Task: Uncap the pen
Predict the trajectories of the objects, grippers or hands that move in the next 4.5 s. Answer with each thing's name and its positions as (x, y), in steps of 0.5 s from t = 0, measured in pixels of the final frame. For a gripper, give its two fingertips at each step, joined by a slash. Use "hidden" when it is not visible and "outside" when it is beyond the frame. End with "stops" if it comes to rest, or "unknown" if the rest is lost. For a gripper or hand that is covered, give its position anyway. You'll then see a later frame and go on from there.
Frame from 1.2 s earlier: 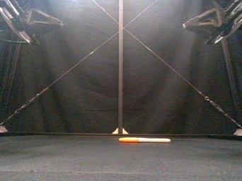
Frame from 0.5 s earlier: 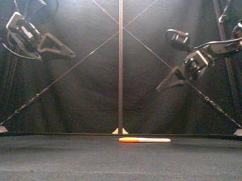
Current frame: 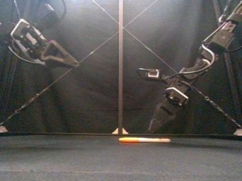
orange pen cap: (129, 140) (129, 140) (125, 132) (107, 94) (94, 70) (93, 69) (92, 68) (86, 67) (75, 65) (71, 64)
white pen with orange tip: (147, 140) (147, 140) (143, 132) (125, 97) (112, 75) (111, 74) (110, 73) (114, 73) (122, 73) (125, 71)
robot's left gripper: (69, 61)/(69, 60) (75, 67)/(69, 60) (78, 68)/(72, 59) (81, 65)/(77, 55) (85, 67)/(82, 56) (90, 71)/(88, 61) (90, 69)/(89, 63) (84, 66)/(83, 61) (72, 65)/(70, 60) (70, 64)/(68, 59)
robot's right gripper: (149, 118)/(148, 119) (153, 126)/(153, 126) (157, 130)/(156, 130) (138, 88)/(137, 89) (127, 69)/(126, 71) (126, 68)/(126, 69) (126, 68)/(125, 70) (128, 67)/(128, 69) (138, 68)/(137, 69) (139, 66)/(138, 68)

